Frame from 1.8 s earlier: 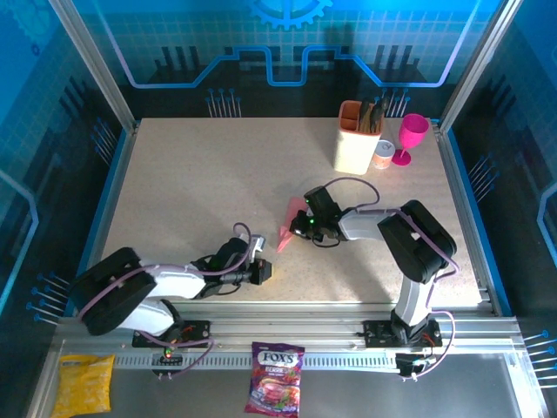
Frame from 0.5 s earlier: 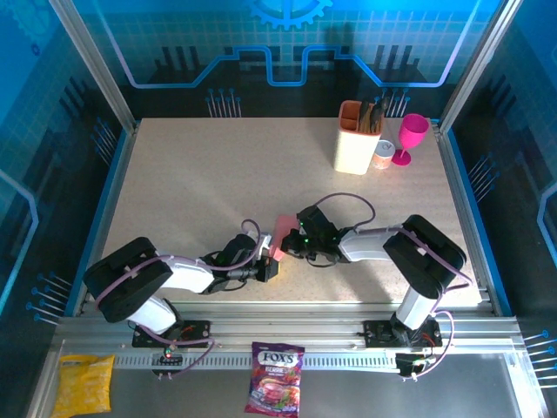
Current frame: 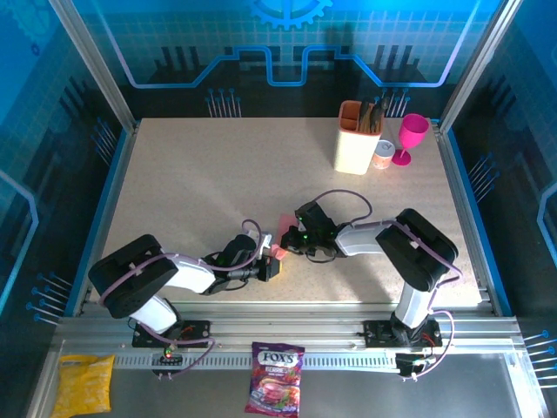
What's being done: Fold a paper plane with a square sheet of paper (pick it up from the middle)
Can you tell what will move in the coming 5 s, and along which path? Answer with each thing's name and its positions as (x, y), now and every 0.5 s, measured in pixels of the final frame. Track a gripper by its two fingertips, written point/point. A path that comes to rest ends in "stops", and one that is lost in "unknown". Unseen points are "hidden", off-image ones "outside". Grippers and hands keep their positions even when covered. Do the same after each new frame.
robot's left gripper: (280, 265)/(280, 265) (282, 263)/(282, 263) (282, 263)/(282, 263) (282, 263)/(282, 263) (281, 265)/(282, 265) (270, 222)/(281, 222) (277, 217)/(287, 216) (277, 224)/(287, 223) (286, 229)/(293, 228) (294, 238)/(300, 238) (287, 234)/(287, 234)
robot's right gripper: (283, 245)/(283, 245) (289, 236)/(290, 236) (297, 231)/(298, 232) (304, 223)/(305, 223) (326, 212)/(326, 212) (322, 234)/(322, 234) (313, 246)/(314, 247) (307, 245)/(307, 246) stops

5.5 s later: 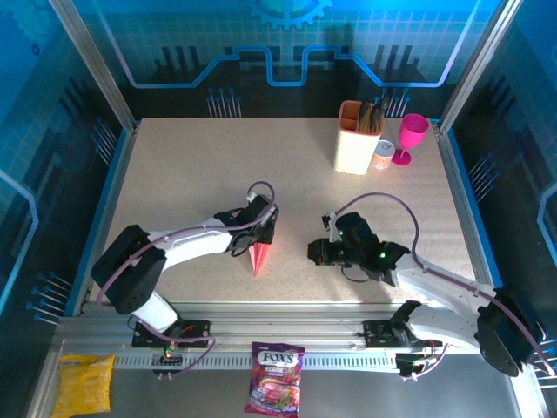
pink paper plane: (261, 242) (263, 245) (269, 245) (270, 244) stops
robot's left gripper: (263, 228)/(263, 228) (255, 233)/(267, 236) (263, 239)/(276, 244) (263, 233)/(276, 238) (263, 234)/(278, 239) (264, 235)/(281, 239) (267, 233)/(284, 238) (269, 227)/(286, 232) (244, 184)/(279, 189) (159, 188)/(193, 179) (171, 202)/(201, 198)
robot's right gripper: (307, 251)/(308, 251) (315, 262)/(315, 262) (316, 262)/(316, 262) (315, 258)/(315, 258) (315, 258)/(315, 258) (316, 259)/(317, 259) (317, 259)/(318, 259) (319, 260)/(319, 260) (329, 235)/(358, 237) (383, 201)/(416, 207) (371, 203)/(402, 204)

